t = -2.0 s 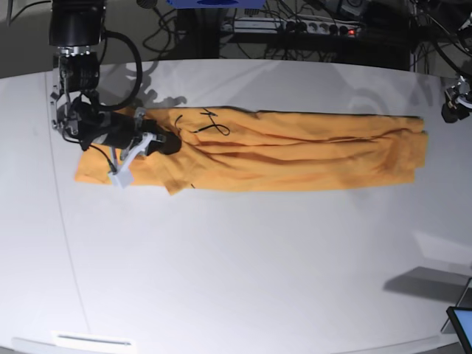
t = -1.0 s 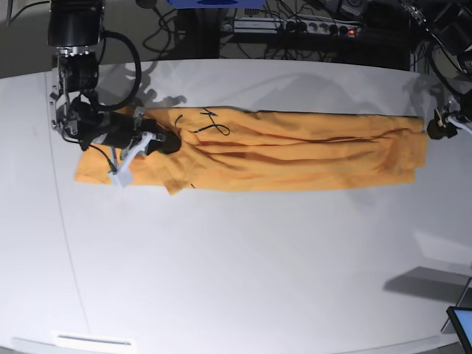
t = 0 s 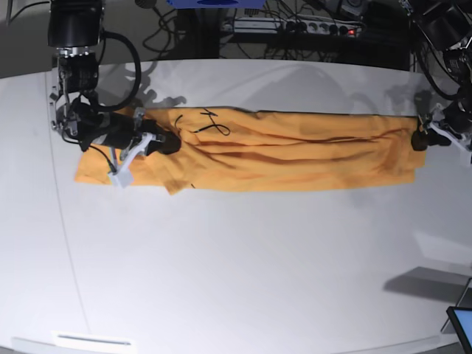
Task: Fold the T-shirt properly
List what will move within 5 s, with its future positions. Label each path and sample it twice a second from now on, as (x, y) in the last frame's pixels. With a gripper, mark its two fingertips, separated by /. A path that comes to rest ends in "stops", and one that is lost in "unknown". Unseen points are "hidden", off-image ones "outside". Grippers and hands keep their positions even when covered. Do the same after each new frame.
orange T-shirt: (249, 150) (249, 150) (249, 150) (249, 150) (249, 149) (248, 149) (249, 150) (232, 152) (216, 153) (207, 153) (202, 153)
robot's left gripper: (434, 143)/(412, 145) (423, 139)/(402, 143) (417, 142)/(399, 148) (402, 148)/(384, 153) (395, 150)/(380, 153) (388, 147)/(386, 148) (393, 166)/(391, 165) (353, 175)/(351, 174) (306, 172)/(304, 170) (278, 164)/(276, 162) (267, 160)/(265, 158)

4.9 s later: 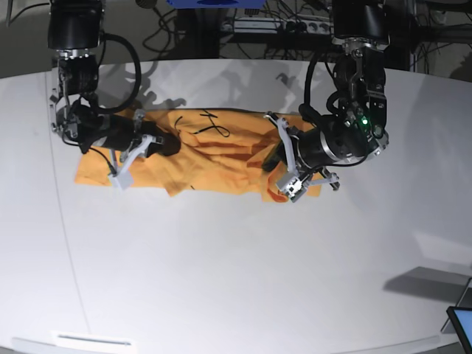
robot's left gripper: (267, 162)/(265, 160) (268, 160)/(265, 156) (268, 170)/(248, 149) (231, 170)/(213, 147) (289, 196)/(267, 175) (328, 183)/(327, 182) (371, 182)/(371, 182) (452, 158)/(452, 158) (464, 126)/(463, 126) (462, 120)/(462, 120) (459, 119)/(459, 119)
robot's right gripper: (175, 150)/(175, 150) (175, 150)/(175, 150) (175, 150)/(175, 150) (175, 149)/(175, 149) (175, 149)/(175, 149) (174, 152)/(174, 152) (188, 166)/(168, 169) (217, 168)/(217, 168) (281, 148)/(281, 148) (278, 147)/(278, 147) (279, 152)/(278, 152)

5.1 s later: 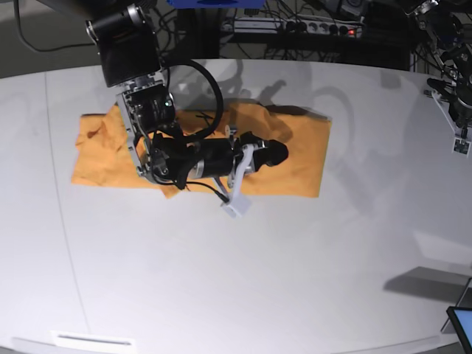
robot's left gripper: (459, 119)/(459, 119) (455, 117)/(455, 117) (454, 115)/(454, 115) (453, 115)/(453, 115) (450, 116)/(449, 116) (417, 165)/(410, 163) (346, 190)/(331, 183) (325, 169)/(312, 163) (328, 168)/(315, 161) (329, 168)/(316, 161) (332, 168)/(319, 161)
robot's right gripper: (281, 155)/(281, 155) (268, 169)/(268, 169) (252, 167)/(252, 167) (250, 159)/(250, 159) (252, 187)/(252, 187) (172, 184)/(171, 184) (141, 183)/(140, 183) (103, 183)/(101, 182) (73, 170)/(62, 160) (84, 149)/(79, 137) (72, 150)/(68, 132)

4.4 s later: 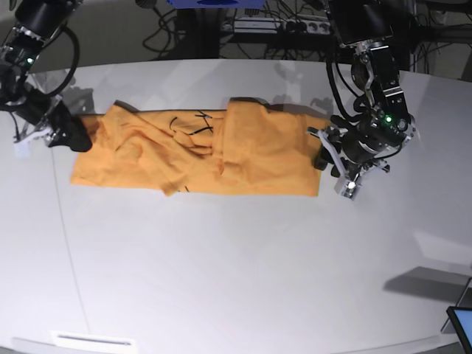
orange T-shirt: (202, 150) (202, 150) (202, 150) (202, 150) (202, 150) (200, 150) (194, 149) (191, 148) (196, 147) (198, 153) (192, 156)
robot's left gripper: (328, 168)/(314, 161) (332, 168)/(319, 161) (333, 168)/(319, 161) (333, 169)/(319, 162) (333, 168)/(320, 161) (332, 168)/(318, 161) (299, 159)/(287, 149) (332, 166)/(319, 157) (395, 156)/(382, 147) (414, 135)/(402, 128) (414, 133)/(401, 125)
robot's right gripper: (86, 148)/(82, 137) (72, 148)/(68, 131) (86, 151)/(83, 133) (109, 153)/(105, 135) (132, 151)/(125, 137) (128, 146)/(127, 145) (116, 157)/(116, 155) (120, 148)/(118, 146) (132, 148)/(130, 146) (127, 169)/(125, 167) (123, 173)/(121, 171)

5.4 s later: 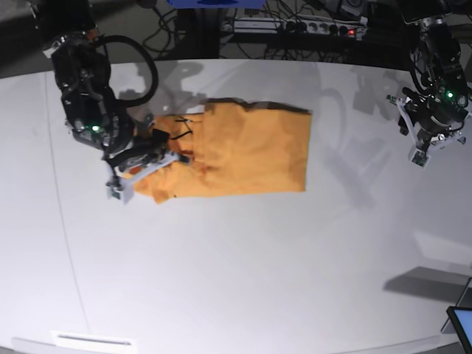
orange T-shirt: (220, 151) (237, 151) (223, 152) (220, 149) (218, 148) (206, 149) (206, 149) (200, 150) (196, 152) (189, 153) (186, 154)
robot's left gripper: (413, 133)/(401, 126) (412, 133)/(399, 126) (413, 133)/(400, 126) (413, 134)/(401, 126) (413, 134)/(400, 126) (407, 144)/(395, 137) (391, 157)/(378, 149) (385, 158)/(373, 150) (385, 157)/(372, 149) (380, 162)/(368, 154) (373, 160)/(361, 152)
robot's right gripper: (165, 159)/(162, 158) (184, 166)/(182, 165) (145, 162)/(143, 161) (130, 154)/(129, 152) (148, 141)/(147, 139) (120, 146)/(118, 144) (121, 144)/(120, 142) (118, 142)/(116, 141) (118, 146)/(112, 141) (107, 146)/(101, 141) (107, 146)/(96, 140)

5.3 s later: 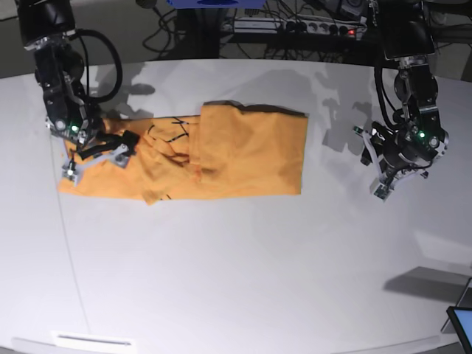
robot's right gripper: (121, 154)/(87, 135) (67, 192)/(38, 161) (58, 184)/(36, 149) (68, 177)/(47, 145) (62, 173)/(57, 141) (64, 171)/(59, 138) (83, 175)/(73, 145) (89, 176)/(78, 148) (103, 173)/(92, 151) (102, 174)/(93, 157) (101, 164)/(98, 157)

